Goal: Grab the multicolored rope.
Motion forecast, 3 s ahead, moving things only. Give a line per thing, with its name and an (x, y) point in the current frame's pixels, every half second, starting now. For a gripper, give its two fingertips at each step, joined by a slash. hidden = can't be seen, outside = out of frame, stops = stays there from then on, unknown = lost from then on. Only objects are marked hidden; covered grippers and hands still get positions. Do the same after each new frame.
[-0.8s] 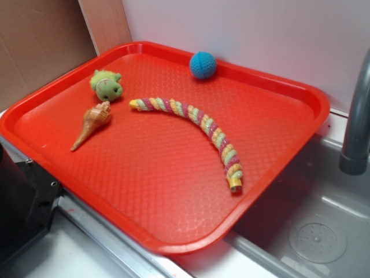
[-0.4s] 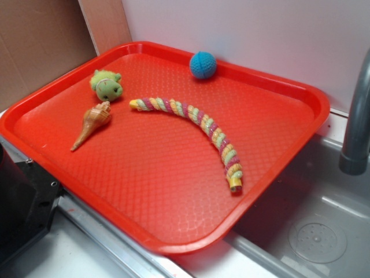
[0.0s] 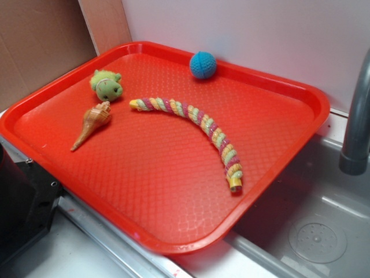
multicolored rope: (203, 121) (203, 121) (203, 121) (203, 121) (202, 123) (190, 115) (172, 100)
robot's right gripper: outside (97, 9)/outside (158, 68)/(205, 47) (180, 124)/(223, 106) (192, 139)/(228, 123) (197, 135)/(216, 128) (171, 82)/(192, 80)

